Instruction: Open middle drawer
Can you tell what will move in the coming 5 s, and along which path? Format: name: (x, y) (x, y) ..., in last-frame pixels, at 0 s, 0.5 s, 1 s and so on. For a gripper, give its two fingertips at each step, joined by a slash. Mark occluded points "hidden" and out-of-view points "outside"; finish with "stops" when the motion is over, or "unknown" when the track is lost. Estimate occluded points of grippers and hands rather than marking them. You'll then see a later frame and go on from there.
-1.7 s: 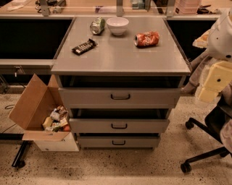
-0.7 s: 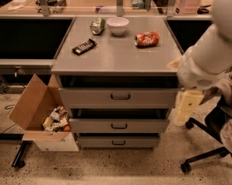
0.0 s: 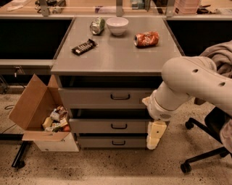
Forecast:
robot gripper: (150, 148)/(142, 100) (151, 151)/(142, 105) (150, 155)/(141, 112) (150, 158)/(141, 118) (150, 159)/(141, 118) (149, 157)/(141, 118) (148, 156)/(141, 119) (146, 153)/(142, 118) (145, 149)/(144, 117) (143, 146)/(142, 117) (141, 143)/(141, 118)

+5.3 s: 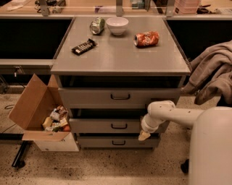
gray drawer with black handle: (119, 121) (119, 122) (119, 124) (119, 125) (119, 125) (119, 125) (119, 125) (119, 125) (120, 127) (119, 130) (119, 132)
robot gripper: (140, 140)/(141, 121) (140, 132)/(141, 125) (141, 129)/(141, 126) (141, 132)/(142, 126) (141, 135)/(141, 125) (144, 147)/(141, 117) (144, 149)/(138, 119) (143, 149)/(138, 123) (143, 148)/(139, 128) (143, 147)/(140, 135) (145, 154)/(140, 137)

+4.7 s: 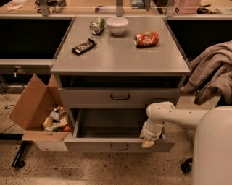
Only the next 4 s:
gray drawer with black handle: (119, 132) (119, 132) (119, 132) (120, 133) (120, 134) (120, 135) (120, 137) (120, 138) (120, 139)
robot gripper: (143, 146)/(140, 137) (147, 158)/(140, 136) (151, 169)/(140, 136) (148, 169)/(140, 139) (145, 161)/(140, 141) (143, 155)/(140, 143) (143, 157)/(141, 146) (144, 160)/(141, 149) (144, 161)/(141, 150)

